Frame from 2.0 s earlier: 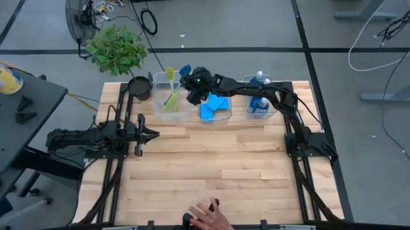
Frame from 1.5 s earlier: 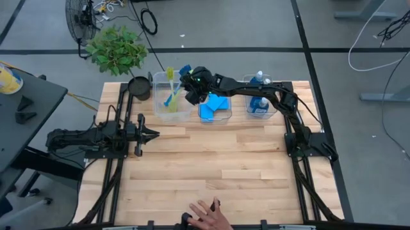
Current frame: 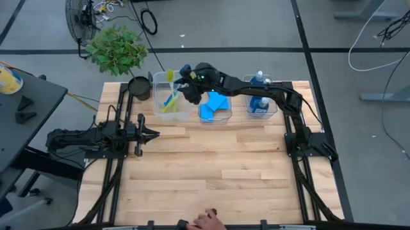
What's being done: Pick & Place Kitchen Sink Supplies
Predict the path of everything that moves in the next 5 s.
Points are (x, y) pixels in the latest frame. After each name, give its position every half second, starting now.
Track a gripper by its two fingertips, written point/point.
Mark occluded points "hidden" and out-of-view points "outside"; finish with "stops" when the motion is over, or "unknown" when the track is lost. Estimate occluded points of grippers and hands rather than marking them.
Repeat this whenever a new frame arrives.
robot's right gripper: (178, 89)/(175, 82) (172, 92)/(172, 85) (169, 100)/(169, 98) (177, 114)/(177, 114) (198, 126)/(198, 126) (218, 126)/(218, 126) (234, 129)/(234, 129) (244, 135)/(244, 135) (249, 137)/(249, 137) (252, 138)/(252, 138) (254, 130)/(254, 130)

